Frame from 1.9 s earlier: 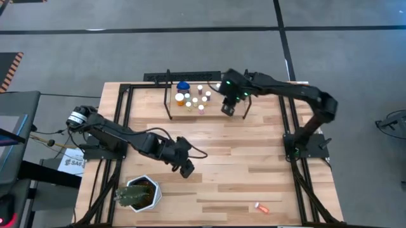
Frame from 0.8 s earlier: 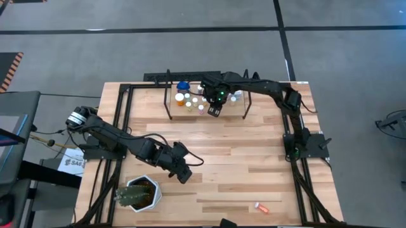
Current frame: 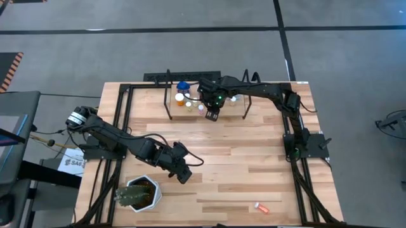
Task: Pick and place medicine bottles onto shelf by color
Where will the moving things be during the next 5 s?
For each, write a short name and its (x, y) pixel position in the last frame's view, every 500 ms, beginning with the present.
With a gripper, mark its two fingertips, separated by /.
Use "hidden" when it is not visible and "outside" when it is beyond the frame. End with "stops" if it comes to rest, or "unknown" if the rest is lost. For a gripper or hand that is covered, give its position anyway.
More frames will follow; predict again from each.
robot's left gripper: (183, 164)/(190, 172) (183, 164)/(190, 172) (184, 164)/(190, 171) (184, 164)/(190, 172) (184, 164)/(190, 172) (184, 165)/(190, 172) (184, 165)/(190, 172) (184, 165)/(191, 172) (185, 165)/(192, 172) (188, 165)/(194, 173) (192, 167)/(197, 176)
robot's right gripper: (212, 112)/(214, 108) (211, 113)/(213, 108) (212, 114)/(213, 109) (212, 114)/(212, 109) (212, 114)/(212, 109) (213, 113)/(213, 109) (213, 114)/(214, 109) (215, 115)/(216, 108) (230, 114)/(231, 107) (262, 148)/(265, 142) (267, 197)/(270, 192)

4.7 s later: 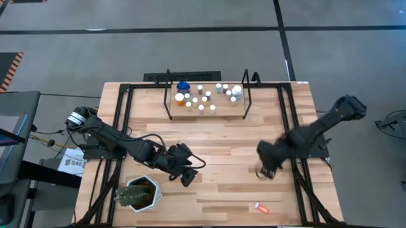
orange bottle with white cap: (262, 208) (262, 208) hidden hidden hidden (218, 166) (202, 159) (202, 161) (202, 162) (202, 171) (202, 181)
robot's left gripper: (192, 164)/(197, 172) (191, 170)/(195, 179) (189, 176)/(192, 186) (188, 177)/(191, 187) (188, 176)/(191, 187) (190, 166)/(194, 178) (199, 158)/(204, 171) (204, 158)/(207, 168) (206, 163)/(207, 166) (206, 182)/(206, 186) (200, 193)/(200, 197)
robot's right gripper: (265, 167)/(268, 161) (264, 212)/(269, 205) (257, 212)/(262, 203) (256, 211)/(261, 203) (253, 207)/(256, 203) (213, 167)/(214, 162) (200, 163)/(200, 156) (200, 164)/(199, 156) (201, 167)/(200, 159) (217, 177)/(215, 163) (210, 199)/(205, 185)

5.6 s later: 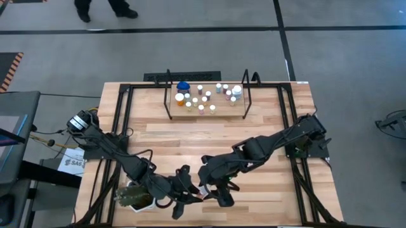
robot's left gripper: (203, 195)/(203, 199) (205, 193)/(205, 197) (206, 192)/(206, 196) (206, 185)/(206, 195) (197, 186)/(199, 197) (190, 197)/(191, 209) (186, 172)/(188, 184) (180, 155)/(182, 167) (174, 148)/(175, 160) (165, 139)/(166, 150) (160, 136)/(160, 147)
robot's right gripper: (205, 200)/(200, 186) (205, 199)/(201, 187) (204, 196)/(202, 189) (209, 185)/(208, 179) (216, 155)/(216, 149) (226, 135)/(228, 129) (231, 119)/(232, 114) (231, 110)/(233, 104) (236, 114)/(239, 109) (233, 116)/(234, 111) (234, 115)/(235, 110)

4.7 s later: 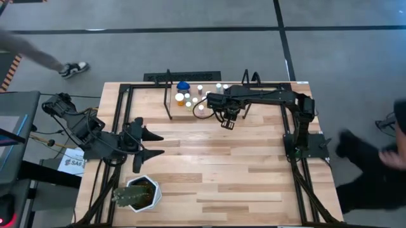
robot's left gripper: (164, 139)/(165, 151) (156, 132)/(157, 143) (153, 128)/(153, 140) stops
robot's right gripper: (232, 115)/(234, 110) (233, 115)/(234, 109) (233, 113)/(234, 107) (233, 112)/(233, 107) (233, 111)/(232, 106) (231, 111)/(230, 105) (231, 109)/(230, 104) (231, 110)/(229, 104) (230, 109)/(228, 104) (232, 111)/(230, 106) (236, 110)/(235, 105)

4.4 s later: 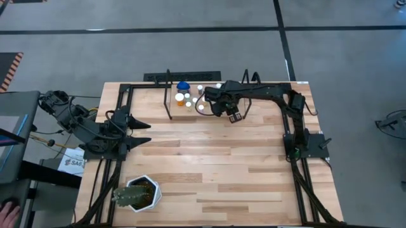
orange bottle with white cap: hidden hidden hidden hidden hidden hidden hidden (225, 162) (229, 160) (233, 158) (232, 164)
robot's left gripper: (152, 127)/(152, 139) (152, 127)/(152, 139) (157, 121)/(159, 133) (194, 140)/(194, 152) (223, 151)/(224, 163) (226, 157)/(227, 169) (225, 156)/(226, 166) (226, 160)/(226, 163) (231, 157)/(231, 161) (232, 157)/(232, 161) (232, 161)/(231, 166)
robot's right gripper: (232, 111)/(230, 106) (233, 111)/(231, 106) (237, 112)/(236, 107) (236, 142)/(236, 135) (238, 160)/(238, 152) (234, 162)/(234, 155) (232, 162)/(232, 155) (233, 165)/(232, 157) (235, 166)/(232, 156) (239, 163)/(236, 152) (237, 159)/(234, 147)

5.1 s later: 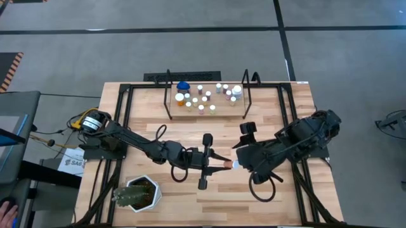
orange bottle with white cap: (232, 165) (232, 161) (232, 160) (233, 154) hidden hidden hidden hidden hidden hidden hidden
robot's left gripper: (232, 161)/(231, 165) (232, 159)/(232, 163) (232, 158)/(232, 162) (232, 156)/(232, 162) (219, 137)/(224, 151) (193, 136)/(198, 150) (180, 121)/(187, 133) (179, 118)/(184, 131) stops
robot's right gripper: (237, 160)/(234, 147) (236, 166)/(233, 151) (235, 165)/(232, 153) (234, 162)/(233, 155) (232, 140)/(231, 133) (229, 111)/(230, 105) (223, 111)/(224, 106) (223, 110)/(225, 106) (223, 111)/(226, 107) (221, 111)/(225, 107) (221, 109)/(226, 102)

